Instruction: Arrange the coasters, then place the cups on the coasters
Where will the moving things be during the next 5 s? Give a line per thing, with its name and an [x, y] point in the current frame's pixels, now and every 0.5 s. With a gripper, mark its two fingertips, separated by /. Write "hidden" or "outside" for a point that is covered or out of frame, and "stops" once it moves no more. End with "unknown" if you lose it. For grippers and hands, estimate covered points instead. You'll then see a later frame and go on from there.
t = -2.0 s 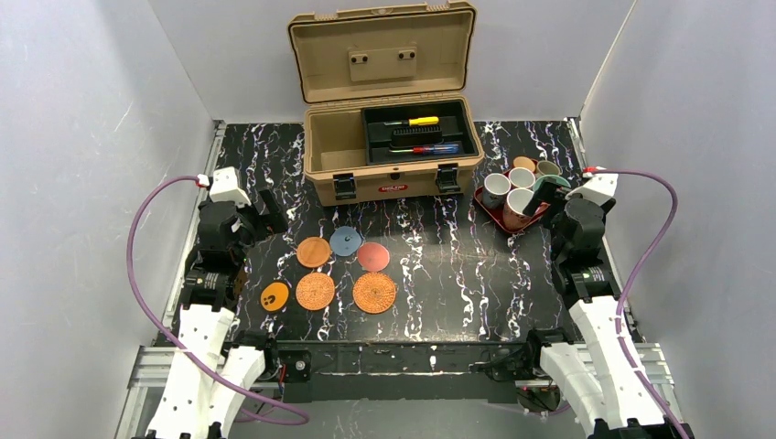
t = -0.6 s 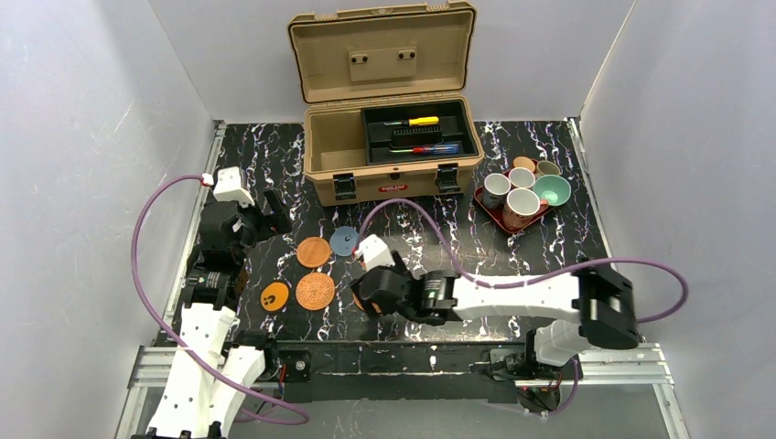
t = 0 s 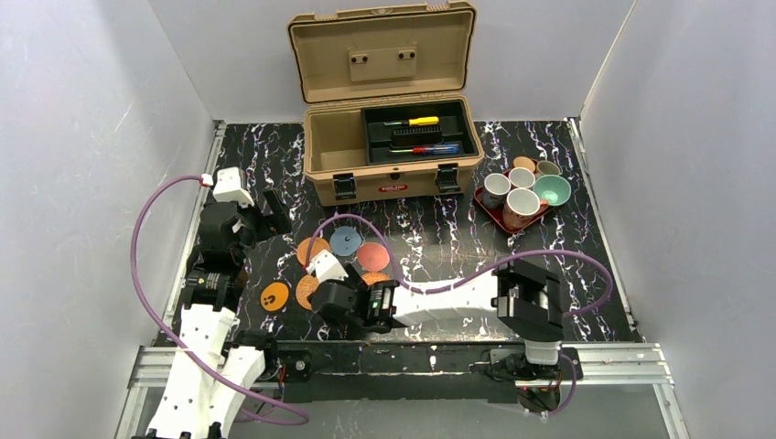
large woven orange coaster: [375, 292] hidden hidden hidden hidden hidden hidden hidden hidden [477, 312] [477, 312]
robot's right gripper: [329, 311]/[351, 292] [344, 298]/[366, 284] [355, 304]/[375, 291] [376, 309]/[396, 298] [410, 312]/[432, 304] [435, 315]/[458, 311] [444, 311]/[468, 309] [453, 312]/[478, 311] [446, 308]/[478, 304] [383, 290]/[414, 280] [323, 299]/[343, 285]

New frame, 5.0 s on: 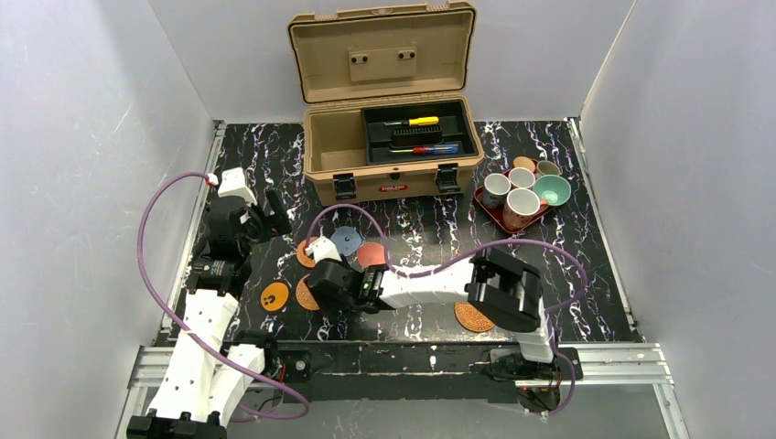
woven orange coaster: [315, 291] [315, 291] hidden [334, 297] [356, 302] hidden hidden hidden hidden hidden hidden
robot's right gripper: [320, 301]/[340, 287] [301, 299]/[317, 286] [303, 298]/[320, 285] [322, 301]/[339, 289] [347, 303]/[365, 293] [374, 306]/[393, 298] [401, 309]/[422, 303] [412, 311]/[432, 306] [418, 311]/[439, 307] stops

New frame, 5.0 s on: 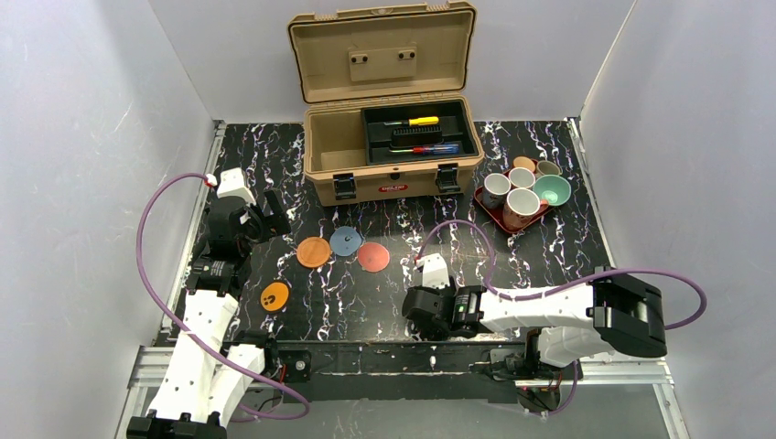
smooth wooden coaster: [313, 252] [313, 252] [313, 252] hidden hidden hidden [321, 268] [327, 278] hidden hidden [363, 309]
robot's left gripper: [248, 221]/[283, 211] [249, 221]/[284, 211] [248, 221]/[283, 210] [247, 221]/[282, 210] [238, 220]/[274, 207] [236, 220]/[272, 207] [236, 220]/[272, 207] [237, 221]/[273, 208] [246, 221]/[282, 212] [282, 241]/[313, 235] [320, 293]/[340, 287]
robot's right gripper: [420, 315]/[442, 308] [401, 303]/[428, 293] [334, 272]/[355, 258] [310, 271]/[326, 257] [304, 266]/[319, 253] [303, 273]/[318, 259] [308, 288]/[323, 274] [322, 306]/[337, 292] [352, 324]/[368, 310] [362, 296]/[384, 282] [420, 246]/[444, 242]

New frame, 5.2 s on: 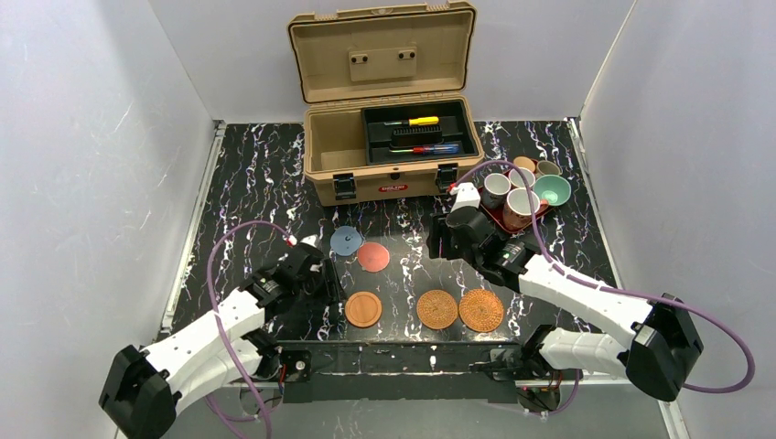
smooth wooden coaster: [363, 309] [363, 309] [365, 309] [372, 306] [378, 304] [378, 304] [378, 304] [380, 305] [386, 307] [391, 309] [395, 309]
robot's left gripper: [333, 302]/[347, 297] [342, 309]/[354, 306] [349, 314]/[358, 312] [357, 312]/[367, 310] [364, 314]/[372, 313] [349, 315]/[369, 314] [356, 302]/[374, 302] [367, 296]/[381, 297] [371, 304]/[383, 305] [377, 307]/[388, 309] [380, 310]/[391, 312]

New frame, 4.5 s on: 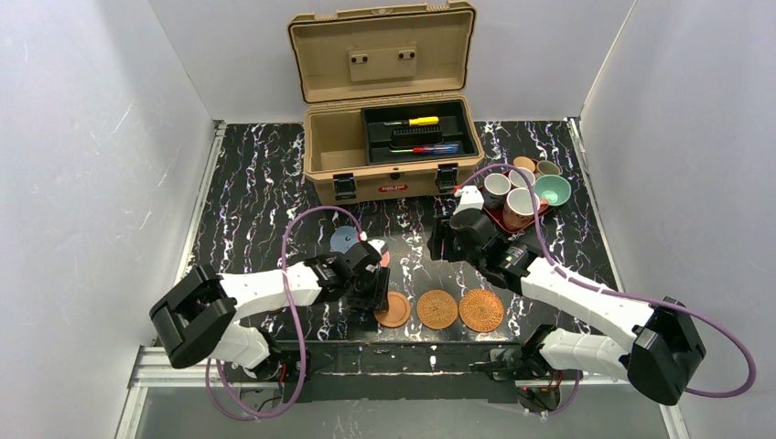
robot's left gripper: [377, 307]/[389, 309] [380, 310]/[391, 312] [382, 313]/[392, 316] [376, 313]/[395, 317] [360, 278]/[392, 284] [301, 228]/[334, 227] [272, 221]/[306, 214] stops
robot's right gripper: [428, 242]/[451, 240] [428, 243]/[450, 241] [428, 243]/[450, 241] [428, 245]/[451, 243] [430, 243]/[453, 241] [413, 255]/[435, 248] [363, 274]/[392, 255] [353, 269]/[380, 250] [351, 261]/[376, 241] [352, 260]/[377, 241] [363, 260]/[386, 243]

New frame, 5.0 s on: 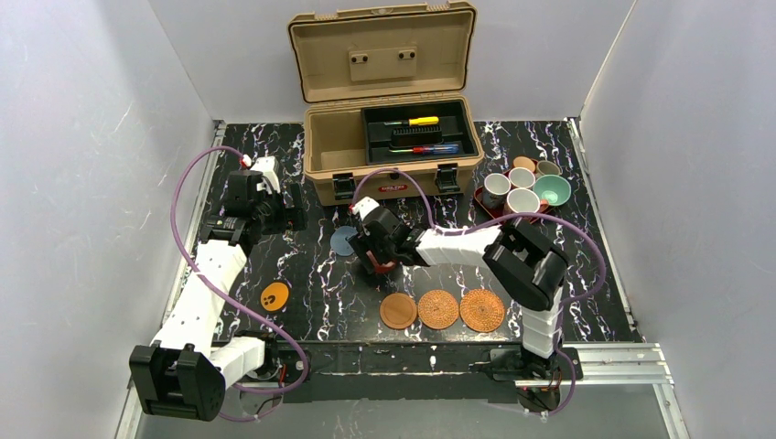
red coaster: [382, 260] [389, 266] [392, 270] [392, 271] [392, 271] [393, 272] [395, 273] [399, 273] [406, 277] [410, 280] [413, 281]
robot's right gripper: [364, 261]/[387, 244] [374, 265]/[397, 250] [387, 269]/[410, 257] [387, 276]/[415, 261] [366, 269]/[392, 251] [368, 267]/[392, 249] [372, 267]/[393, 250] [379, 268]/[399, 253] [387, 270]/[406, 257] [389, 270]/[410, 259] [394, 272]/[415, 262]

